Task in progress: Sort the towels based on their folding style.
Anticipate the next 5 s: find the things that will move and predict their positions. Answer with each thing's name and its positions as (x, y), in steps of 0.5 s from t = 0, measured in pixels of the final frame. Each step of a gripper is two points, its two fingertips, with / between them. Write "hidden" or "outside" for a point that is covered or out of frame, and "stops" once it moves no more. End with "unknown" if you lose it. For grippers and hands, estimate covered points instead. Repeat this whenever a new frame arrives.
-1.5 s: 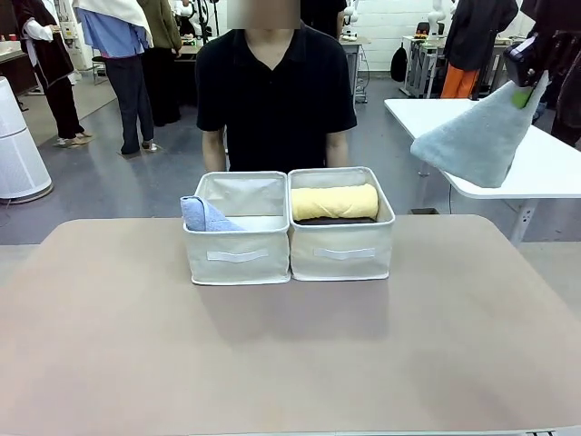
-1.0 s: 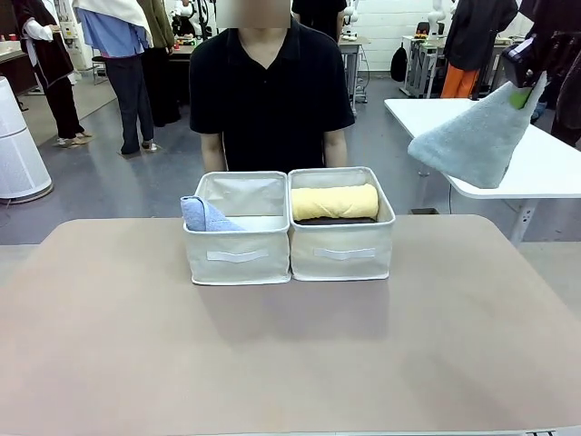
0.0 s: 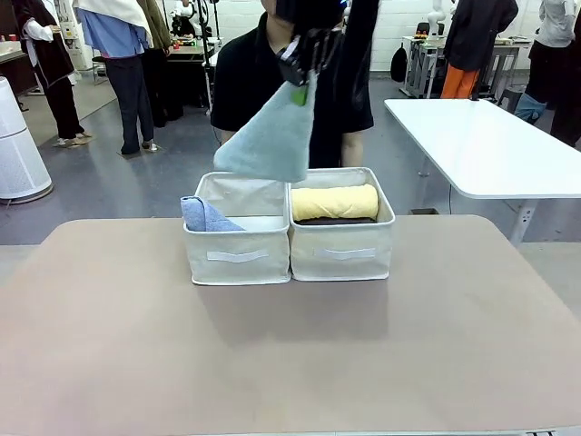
teal triangle-folded towel: (274, 142) (265, 147) (255, 152) (245, 159) (240, 170) (244, 183) (245, 195) (244, 206) (245, 212) (248, 216) (250, 219)
robot's right gripper: (306, 98)/(301, 101) (289, 110)/(285, 114) (286, 111)/(281, 115) (267, 119)/(262, 123) (268, 133)/(265, 136) (272, 149)/(269, 152) (266, 156)/(263, 159) (264, 175)/(262, 178) (267, 189)/(265, 192) (270, 194)/(267, 197) (268, 204)/(265, 207)

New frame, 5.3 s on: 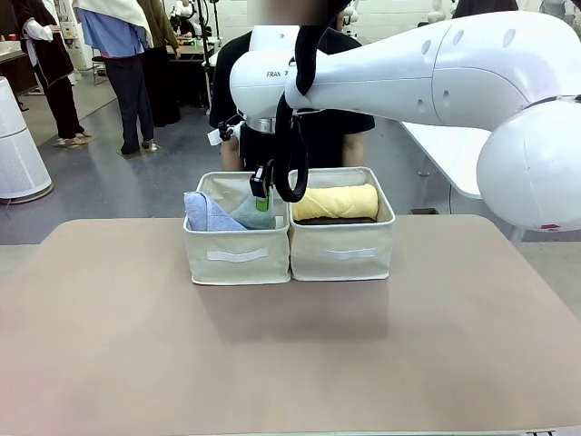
robot's right gripper: (268, 202)/(262, 209) (270, 199)/(261, 212) (272, 194)/(259, 212) (272, 194)/(259, 211) (273, 183)/(259, 200) (273, 181)/(260, 198) (287, 130)/(270, 149) (373, 128)/(347, 147) (412, 126)/(382, 143) (409, 126)/(379, 143) (432, 100)/(404, 112)

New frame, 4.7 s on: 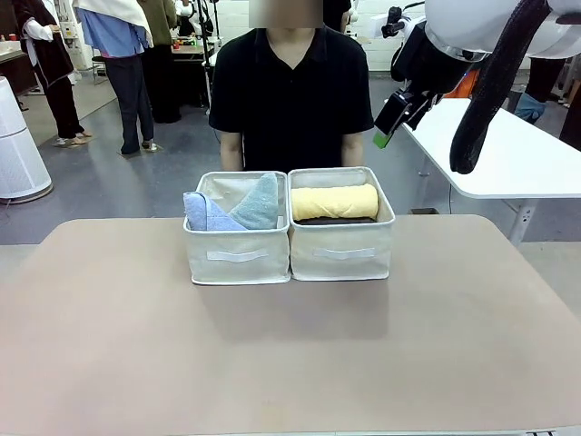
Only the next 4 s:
robot's right gripper: (409, 126)/(379, 143) (485, 63)/(463, 67) (529, 89)/(521, 90) (574, 83)/(565, 86) outside/(578, 82) stops

